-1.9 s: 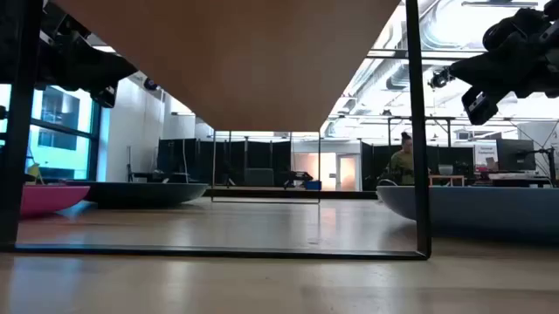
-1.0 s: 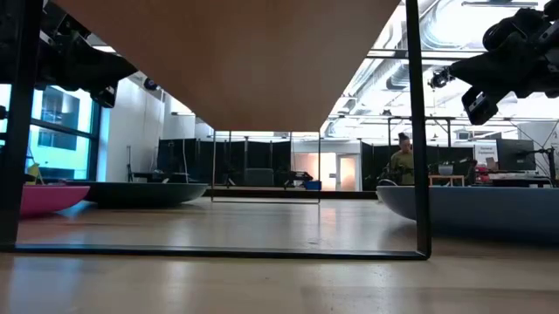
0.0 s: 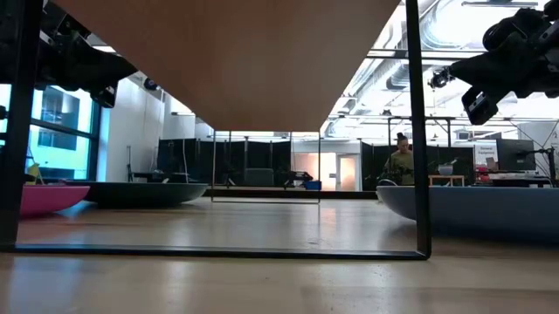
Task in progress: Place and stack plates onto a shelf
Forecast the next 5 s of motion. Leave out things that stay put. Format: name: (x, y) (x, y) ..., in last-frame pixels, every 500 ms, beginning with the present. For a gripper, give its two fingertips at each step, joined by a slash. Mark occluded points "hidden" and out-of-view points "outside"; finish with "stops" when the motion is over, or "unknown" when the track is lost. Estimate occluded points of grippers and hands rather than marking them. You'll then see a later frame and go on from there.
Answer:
robot's right gripper: (451, 70)/(451, 70) (451, 70)/(451, 70) (451, 70)/(451, 70) (451, 70)/(451, 70) (451, 70)/(451, 70) (451, 70)/(451, 70) (451, 70)/(451, 70) (438, 33)/(438, 33) (403, 16)/(403, 16) (416, 125)/(433, 132) (443, 171)/(470, 174)

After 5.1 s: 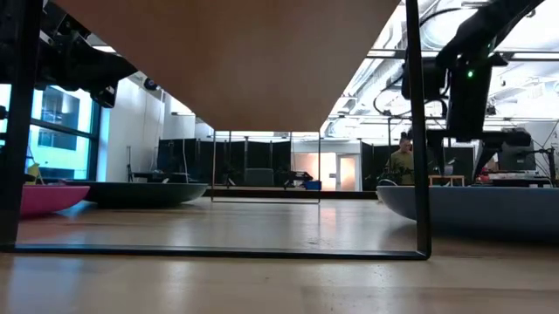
beige plate: (418, 194) (416, 194) (410, 189) (395, 144) (371, 49) hidden hidden hidden hidden hidden hidden
robot's right gripper: (445, 177)/(472, 180) (448, 197)/(467, 202) (453, 192)/(453, 192) (438, 134)/(438, 134) (376, 44)/(376, 44) (317, 68)/(317, 68) (319, 97)/(319, 97) (322, 100)/(322, 100) (320, 98)/(321, 98) (319, 94)/(328, 101) (408, 85)/(417, 90)

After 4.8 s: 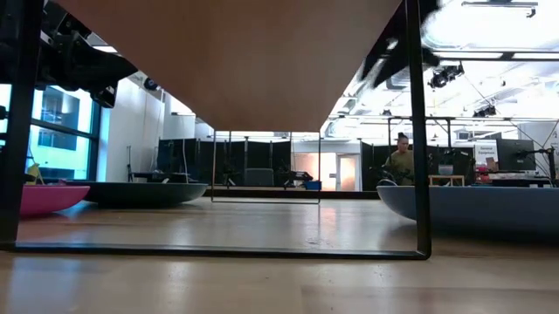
robot's left gripper: (145, 55)/(145, 55) (145, 55)/(145, 55) (147, 56)/(147, 56) (155, 8)/(155, 6) (159, 52)/(169, 47) (123, 116)/(139, 113) (95, 159)/(113, 155) (96, 181)/(111, 175) (105, 184)/(109, 182) (117, 157)/(117, 157) (156, 91)/(156, 91)
robot's right gripper: (372, 81)/(381, 86) (376, 34)/(379, 48) (372, 10)/(371, 23) (371, 11)/(371, 24) (371, 12)/(371, 25) (371, 17)/(372, 30) (372, 23)/(373, 35) stops

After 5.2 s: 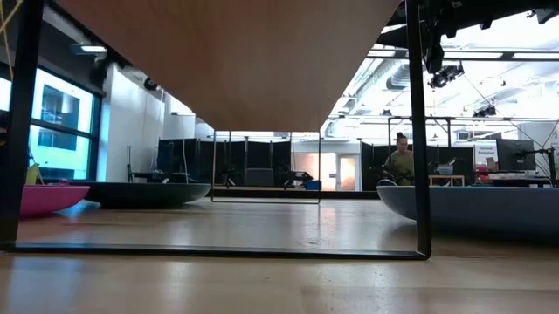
robot's left gripper: (164, 58)/(164, 58) (162, 21)/(162, 21) outside (203, 14)/(203, 14) (179, 34)/(179, 34) (173, 39)/(179, 34) (186, 3)/outside outside outside outside (126, 101)/(143, 96)
robot's right gripper: (373, 26)/(374, 38) (372, 25)/(374, 38) (371, 17)/(372, 31) (373, 22)/(373, 35) (373, 24)/(374, 37) (373, 24)/(374, 38) (371, 14)/(372, 28) outside outside/(368, 4) outside/(367, 6) outside/(367, 10)

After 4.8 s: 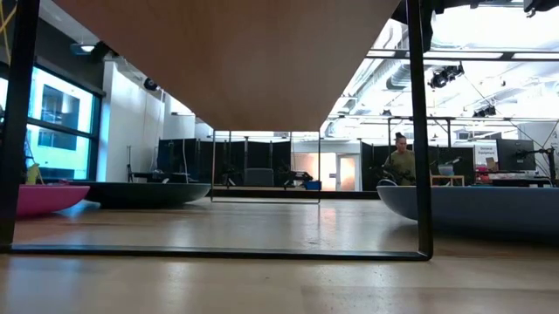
dark green plate: (141, 194) (141, 194) (141, 194) (141, 194) (144, 179) (154, 137) (166, 87) hidden hidden hidden hidden
robot's left gripper: (161, 64)/(175, 53) (105, 138)/(125, 136) (104, 169)/(124, 167) (105, 178)/(116, 178) (110, 168)/(110, 168) (123, 111)/(123, 111) (145, 23)/(145, 23) outside outside (211, 5)/(211, 5) (185, 13)/(185, 13)
robot's right gripper: outside/(367, 9) outside/(367, 13) (367, 1)/(368, 15) (367, 4)/(368, 18) (368, 7)/(368, 21) (368, 7)/(368, 21) (367, 8)/(368, 22) (367, 12)/(369, 25) (367, 12)/(369, 25) (368, 12)/(369, 25) (369, 24)/(371, 37)

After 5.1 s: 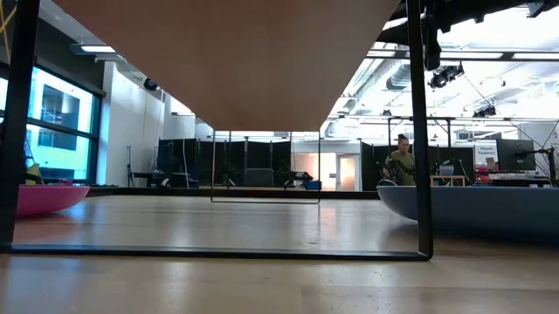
robot's left gripper: (187, 14)/(187, 13) (203, 3)/(204, 2) (204, 15)/(209, 9) (196, 3)/outside outside outside outside outside outside outside outside
robot's right gripper: (369, 24)/(371, 37) (369, 25)/(371, 38) (371, 32)/(373, 44) (372, 37)/(375, 49) (350, 5)/(350, 9) (307, 27)/(307, 27) (295, 49)/(295, 49) (296, 40)/(296, 40) (299, 43)/(299, 43) (349, 39)/(349, 39) (403, 21)/(403, 21)

